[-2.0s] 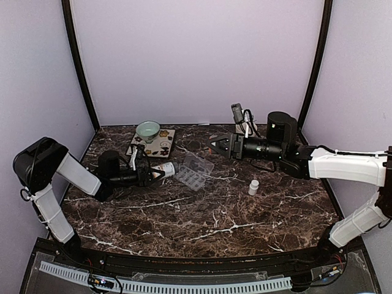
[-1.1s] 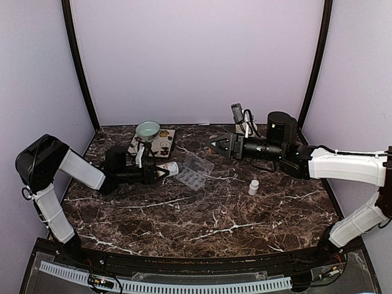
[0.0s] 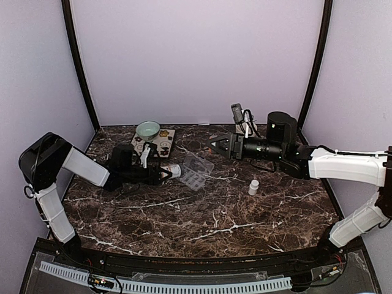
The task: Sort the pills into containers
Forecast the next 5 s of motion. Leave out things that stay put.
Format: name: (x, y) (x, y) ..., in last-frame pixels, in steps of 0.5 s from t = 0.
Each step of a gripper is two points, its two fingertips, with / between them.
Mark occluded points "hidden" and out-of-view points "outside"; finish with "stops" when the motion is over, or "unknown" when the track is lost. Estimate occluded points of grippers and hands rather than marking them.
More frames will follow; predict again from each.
pill bottle with orange and white label: (170, 171) (171, 172) (171, 172) (171, 172) (171, 172) (171, 172) (173, 171) (172, 170) (172, 171) (173, 171) (171, 164)

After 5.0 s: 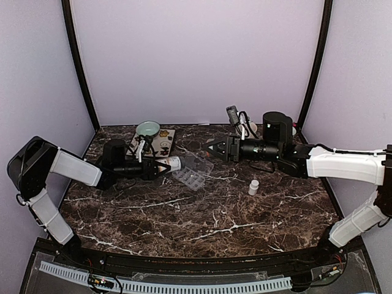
pill bottle with orange and white label: (170, 164) (175, 158) (177, 151) (178, 146) (176, 145) (176, 145) (176, 144) (176, 143) (176, 141) (177, 139) (178, 133)
grey and orange bottle cap: (209, 148) (208, 148) (207, 147) (205, 145) (202, 145) (198, 145) (196, 144) (195, 143) (193, 141) (193, 139) (194, 129)
robot's left gripper: (165, 166)/(170, 168) (171, 160)/(172, 162) (174, 153)/(173, 154) (176, 150)/(172, 150) (176, 149)/(171, 148) (176, 148)/(171, 147) (176, 148)/(171, 147) (176, 149)/(171, 147) (177, 147)/(172, 145) (178, 144)/(172, 143) (178, 134)/(176, 137)
robot's right gripper: (204, 147)/(210, 145) (202, 147)/(208, 145) (201, 146)/(207, 144) (200, 144)/(205, 142) (195, 145)/(201, 142) (193, 146)/(198, 144) (191, 144)/(196, 142) (190, 143)/(195, 141) (188, 141)/(193, 140) (187, 138)/(192, 137) (189, 123)/(192, 127)

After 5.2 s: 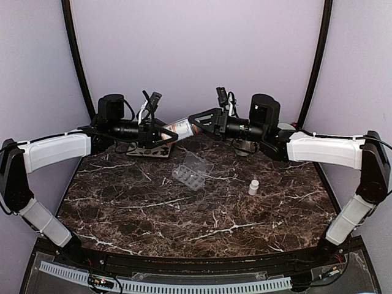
pill bottle with orange and white label: (179, 130) (181, 129) (182, 130) (180, 130) (178, 130) (177, 132) (176, 130) (175, 130) (173, 126) (170, 122) (167, 119)
grey and orange bottle cap: (195, 124) (195, 122) (193, 122) (191, 121) (188, 119) (187, 119) (186, 118) (186, 117) (183, 113) (181, 108) (179, 105)
robot's left gripper: (179, 134)/(178, 138) (177, 132)/(182, 140) (174, 130)/(184, 141) (172, 130)/(184, 142) (169, 128)/(183, 139) (166, 129)/(180, 141) (165, 128)/(179, 139) (165, 128)/(179, 139) (165, 128)/(179, 139) (159, 121)/(173, 132) (152, 117)/(167, 126)
robot's right gripper: (188, 121)/(192, 126) (188, 117)/(192, 125) (186, 116)/(192, 125) (184, 117)/(191, 126) (181, 113)/(188, 122) (181, 114)/(187, 122) (178, 113)/(188, 124) (179, 113)/(189, 123) (179, 113)/(190, 123) (177, 121)/(189, 130) (183, 124)/(195, 130)

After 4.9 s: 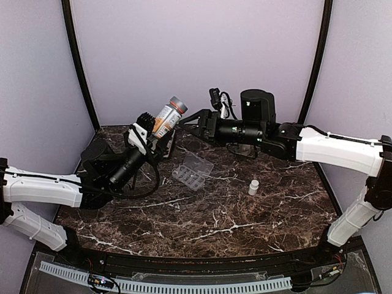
pill bottle with orange and white label: (167, 119) (166, 119) (169, 119) (173, 125) (173, 128) (174, 130) (175, 131) (174, 128) (173, 125) (174, 122) (176, 120)
grey and orange bottle cap: (178, 105) (179, 107) (186, 108) (191, 116) (191, 120) (193, 122) (193, 123) (192, 120) (191, 117) (191, 114) (192, 111)
robot's left gripper: (156, 119)/(171, 129) (158, 120)/(170, 130) (164, 120)/(171, 130) (171, 129)/(172, 136) (172, 131)/(171, 136) (173, 132)/(171, 137) (174, 134)/(171, 139) (174, 133)/(171, 138) (172, 127)/(169, 132) (174, 125)/(172, 130) (173, 120)/(177, 129)
robot's right gripper: (180, 124)/(191, 132) (193, 119)/(205, 120) (197, 122)/(210, 119) (196, 117)/(208, 114) (195, 118)/(206, 115) (191, 121)/(202, 118) (189, 121)/(198, 119) (189, 121)/(196, 120) (185, 112)/(192, 114) (185, 110)/(192, 114) (186, 106)/(192, 111)

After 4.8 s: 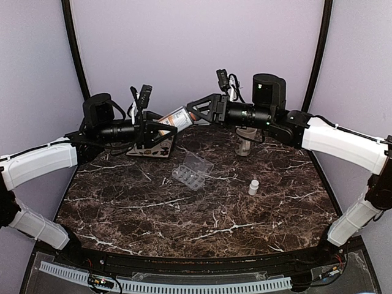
pill bottle with orange and white label: (176, 121) (175, 119) (176, 121) (177, 122) (179, 123) (182, 126) (175, 114) (172, 104) (176, 111) (180, 119) (183, 124)
grey and orange bottle cap: (193, 113) (191, 109) (190, 110) (190, 110) (192, 110) (197, 110) (191, 100) (188, 90) (193, 100) (199, 109) (202, 117)
robot's left gripper: (175, 124)/(177, 131) (172, 119)/(178, 130) (169, 118)/(181, 132) (168, 121)/(182, 133) (168, 120)/(182, 133) (174, 120)/(187, 135) (163, 109)/(176, 121) (167, 105)/(173, 114) (180, 121)/(179, 127) (182, 127)/(179, 131) (183, 128)/(179, 132)
robot's right gripper: (187, 108)/(194, 113) (184, 105)/(191, 110) (184, 105)/(190, 111) (183, 106)/(190, 113) (184, 105)/(192, 112) (184, 113)/(195, 121) (189, 116)/(202, 121) (201, 121)/(214, 121) (204, 113)/(217, 113) (202, 114)/(214, 113) (199, 114)/(211, 113)

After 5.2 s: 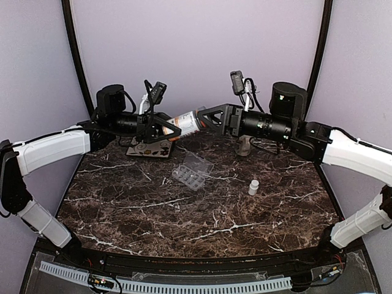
pill bottle with orange and white label: (183, 125) (183, 123) (183, 120) (183, 115) (183, 110) (182, 109) (182, 116) (182, 120) (185, 123) (193, 126) (190, 117)
grey and orange bottle cap: (202, 118) (203, 115) (203, 112) (202, 106) (201, 100) (199, 99) (197, 106) (196, 109) (199, 111) (207, 113) (205, 103)
robot's left gripper: (184, 129)/(179, 132) (184, 127)/(179, 130) (185, 125)/(179, 128) (185, 120)/(181, 123) (183, 112)/(184, 119) (180, 108)/(186, 119) (177, 117)/(187, 132) (173, 117)/(187, 131) (174, 118)/(187, 133) (187, 124)/(199, 140) (177, 107)/(190, 122)
robot's right gripper: (198, 114)/(209, 114) (199, 112)/(206, 112) (199, 109)/(206, 110) (197, 103)/(205, 104) (196, 95)/(204, 98) (193, 91)/(201, 96) (191, 103)/(199, 109) (190, 103)/(198, 109) (192, 104)/(200, 110) (195, 109)/(207, 117) (207, 108)/(219, 114)

